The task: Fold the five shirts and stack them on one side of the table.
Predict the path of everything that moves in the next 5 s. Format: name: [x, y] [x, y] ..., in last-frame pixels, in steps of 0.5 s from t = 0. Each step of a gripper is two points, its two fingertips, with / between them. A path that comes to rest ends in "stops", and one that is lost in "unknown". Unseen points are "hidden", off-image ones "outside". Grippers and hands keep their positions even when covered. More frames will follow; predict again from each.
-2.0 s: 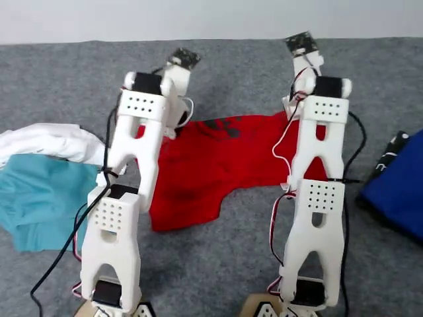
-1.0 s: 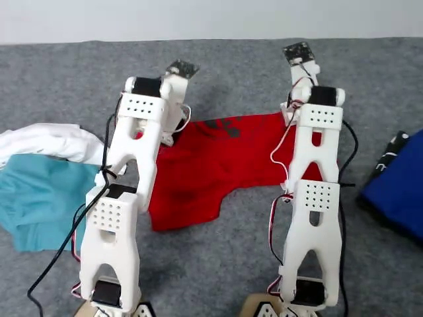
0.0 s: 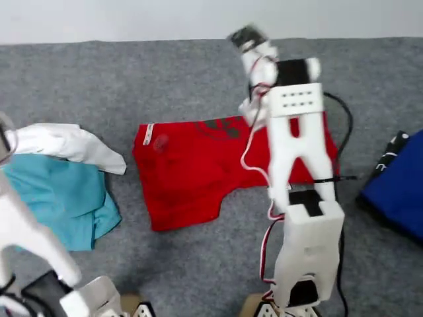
right gripper: [268, 140]/[277, 136] [197, 173]/[204, 166] [180, 180]/[187, 174] [167, 185]/[173, 179] [169, 176]/[176, 170] [176, 166]/[184, 159] [192, 164]/[200, 158] [203, 166]/[211, 160] [211, 161]/[219, 155] [221, 154]/[229, 148] [217, 154]/[225, 149]

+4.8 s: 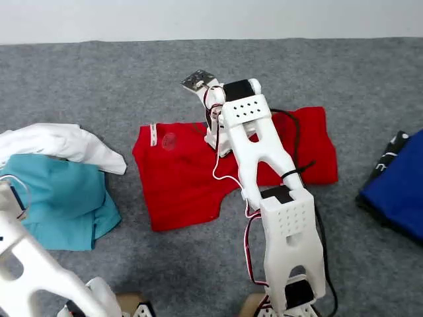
left gripper: [9, 234]/[18, 226] [9, 234]/[18, 226] [9, 234]/[18, 226] [9, 234]/[18, 226] [10, 235]/[19, 227] [11, 235]/[19, 227] [11, 235]/[19, 227] [11, 235]/[19, 227] [11, 235]/[19, 227] [13, 234]/[21, 226] [21, 230]/[30, 223]
right gripper: [227, 151]/[235, 146] [202, 158]/[210, 153] [169, 166]/[176, 160] [159, 176]/[166, 170] [150, 168]/[157, 161] [145, 166]/[151, 160] [144, 169]/[151, 163] [147, 174]/[154, 167] [180, 152]/[187, 145] [192, 158]/[200, 152] [195, 176]/[204, 170]

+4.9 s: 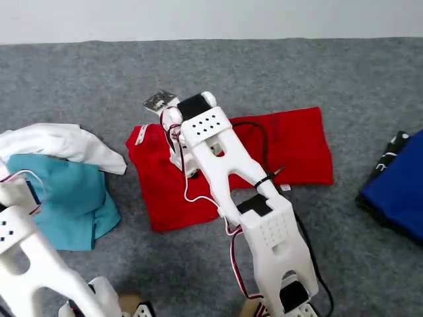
right gripper: [194, 176]/[204, 170] [196, 175]/[205, 169] [198, 173]/[207, 168] [198, 171]/[208, 165] [200, 171]/[208, 166] [201, 163]/[210, 157] [211, 150]/[219, 144] [222, 147]/[231, 141] [213, 161]/[222, 155] [204, 181]/[212, 175] [201, 186]/[210, 180]

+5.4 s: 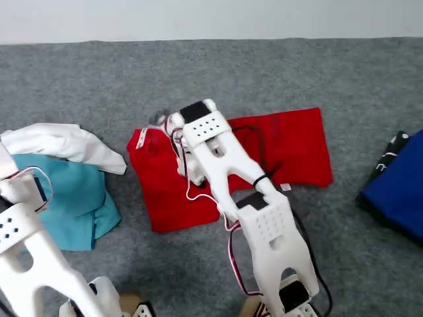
red shirt: [225, 165] [225, 165] [225, 165] [229, 165] [234, 166] stops
right gripper: [202, 186]/[210, 180] [222, 165]/[231, 160] [276, 174]/[289, 172] [306, 186]/[320, 188] [316, 185]/[329, 188] [293, 179]/[309, 178] [256, 183]/[278, 175] [254, 187]/[279, 174] [241, 183]/[268, 171] [225, 205]/[249, 191] [219, 223]/[235, 207]

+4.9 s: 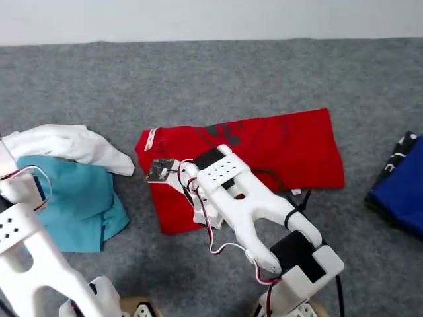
right gripper: [219, 225]/[238, 207] [218, 215]/[224, 209] [214, 198]/[218, 195] [211, 193]/[215, 190] [215, 170]/[219, 166] [217, 159]/[221, 156] [218, 153]/[226, 147] [222, 160]/[237, 149] [186, 192]/[200, 176] [176, 173]/[189, 160] [188, 167]/[201, 154]

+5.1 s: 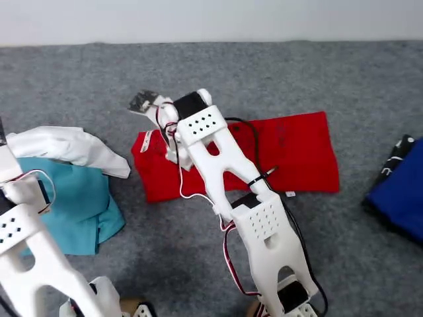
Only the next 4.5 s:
right gripper: [192, 166]/[205, 153] [196, 158]/[209, 145] [218, 146]/[232, 135] [272, 141]/[289, 136] [309, 150]/[328, 151] [313, 154]/[328, 156] [317, 158]/[328, 160] [310, 156]/[319, 157] [297, 150]/[304, 150] [283, 143]/[289, 143]

